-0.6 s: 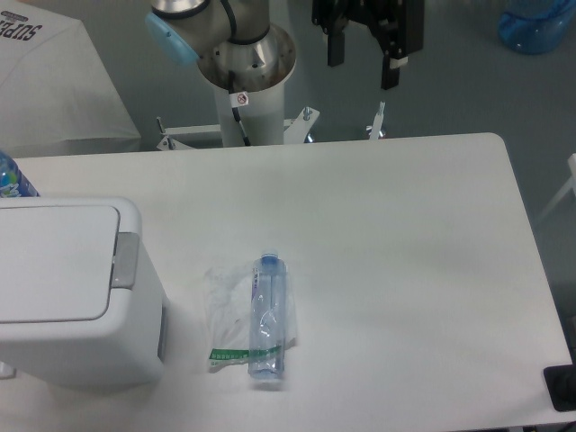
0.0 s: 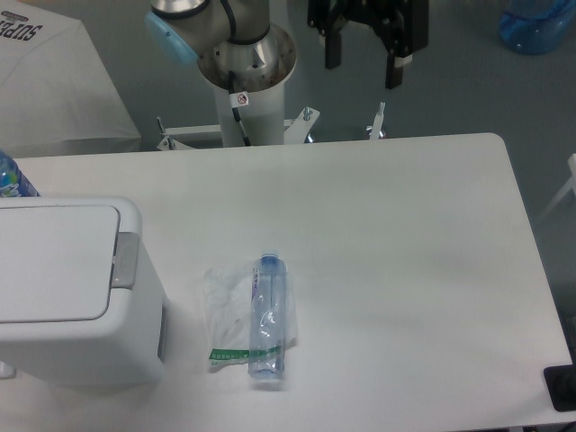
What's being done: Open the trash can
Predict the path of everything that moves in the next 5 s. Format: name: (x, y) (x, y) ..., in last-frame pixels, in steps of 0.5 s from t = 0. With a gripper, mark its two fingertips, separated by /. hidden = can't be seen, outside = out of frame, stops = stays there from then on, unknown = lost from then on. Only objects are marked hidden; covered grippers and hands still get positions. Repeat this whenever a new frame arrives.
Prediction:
gripper: (393, 84)/(339, 65) (355, 110)/(285, 100) (323, 172)/(249, 167) (281, 269)/(205, 269) (241, 283)/(166, 286) (230, 262)/(158, 264) (221, 264)/(149, 265) (216, 267)/(144, 268) (206, 270)/(135, 270) stops

